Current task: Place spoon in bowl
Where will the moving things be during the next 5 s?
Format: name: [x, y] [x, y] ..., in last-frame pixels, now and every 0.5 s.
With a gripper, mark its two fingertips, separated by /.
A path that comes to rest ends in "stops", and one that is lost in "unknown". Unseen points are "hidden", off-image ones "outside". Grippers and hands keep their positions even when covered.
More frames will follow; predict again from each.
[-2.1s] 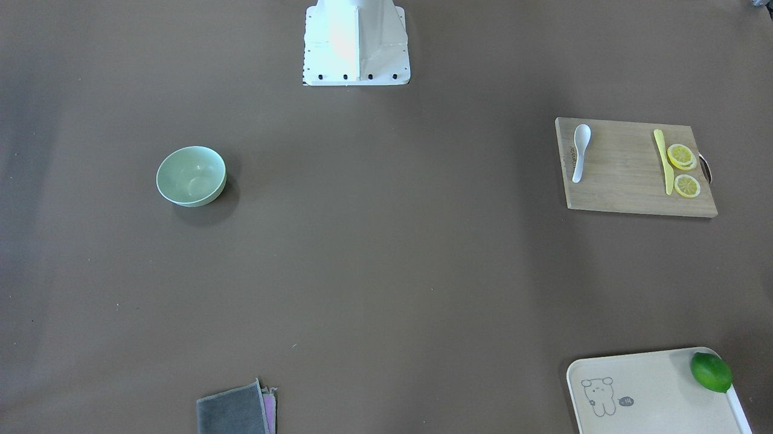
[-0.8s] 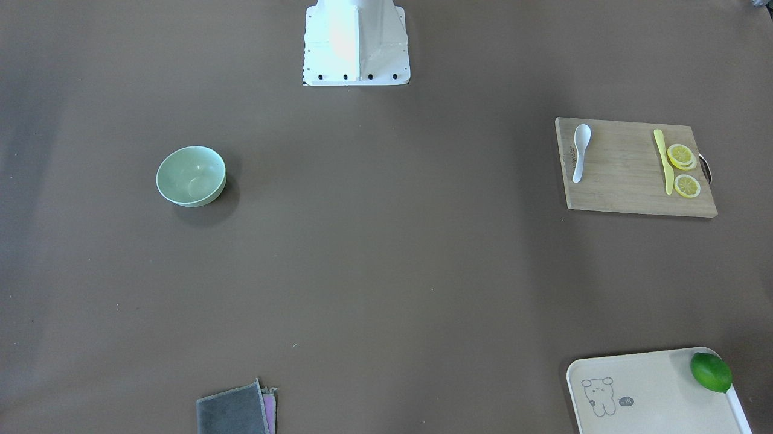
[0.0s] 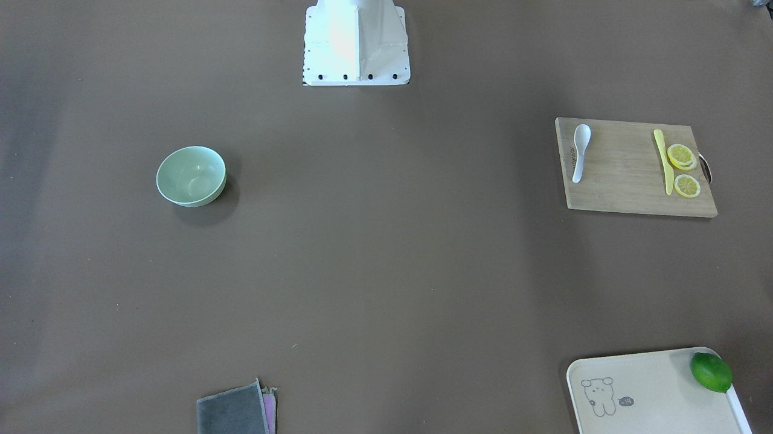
robot's left gripper: outside outside outside outside outside outside/[769, 175] [762, 211]/[710, 194] [749, 221]/[700, 207] stops
robot's right gripper: outside outside outside outside outside outside outside [12, 176]/outside [92, 177]/[47, 196] [155, 182]/[112, 197] [174, 187]/[132, 200]

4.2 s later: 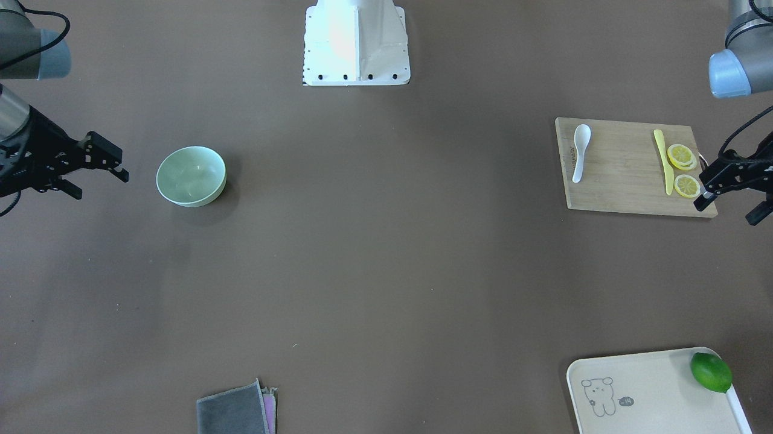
light green bowl: [191, 176] [191, 176] [191, 176] [191, 176] [205, 177] [233, 180] [301, 185] [340, 197] [374, 210] [376, 213] [376, 216]
robot's left gripper: [748, 221]/[699, 208] [747, 221]/[698, 208] [746, 223]/[697, 209] [745, 224]/[696, 210] [745, 224]/[696, 210] [744, 224]/[695, 210] [740, 224]/[691, 210] [735, 225]/[687, 210] [734, 229]/[686, 214] [727, 235]/[679, 220] [655, 224]/[613, 208]
robot's right gripper: [122, 180]/[78, 197] [165, 185]/[122, 198] [177, 186]/[138, 199] [178, 188]/[153, 196] [168, 192]/[167, 192] [204, 190]/[203, 190] [269, 191]/[267, 191] [330, 204]/[329, 204] [351, 216]/[349, 216] [360, 216]/[338, 217] [348, 215]/[303, 215]

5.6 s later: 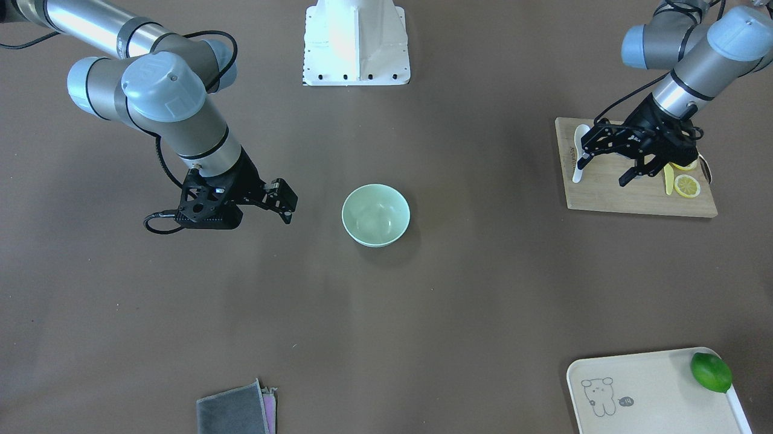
white spoon: [581, 152] [581, 152] [581, 152] [581, 152] [581, 152] [580, 152] [579, 152] [578, 152] [539, 154] [495, 164] [442, 190]
robot's left gripper: [620, 184]/[581, 168] [617, 172]/[580, 157] [606, 171]/[570, 157] [600, 170]/[566, 157] [585, 168]/[572, 163] [584, 168]/[570, 162] [584, 167]/[571, 162] [578, 163]/[576, 162] [558, 157]/[556, 156] [479, 169]/[476, 168] [400, 217]/[397, 215]

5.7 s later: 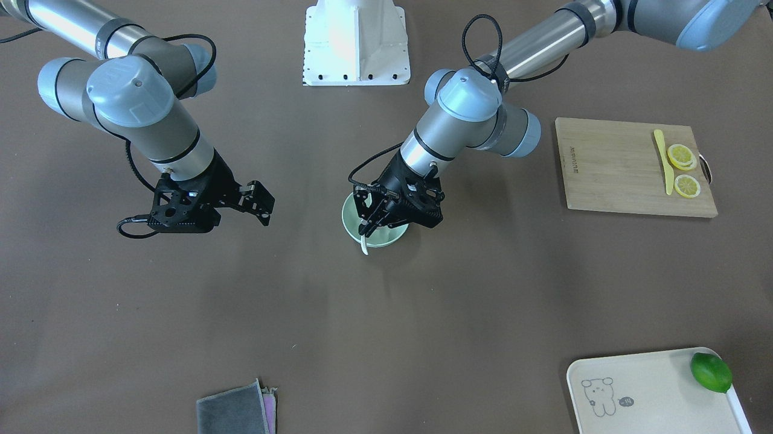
robot's left gripper: [367, 234]/[364, 233] [373, 229]/[368, 228] [405, 233]/[372, 217] [489, 247]/[445, 224] [629, 242]/[583, 215] [759, 215]/[709, 191] outside/[760, 169] outside outside outside outside
robot's right gripper: [263, 222]/[217, 223] [225, 222]/[178, 224] [183, 228]/[135, 232] [75, 225]/[26, 234] outside outside outside outside outside outside outside

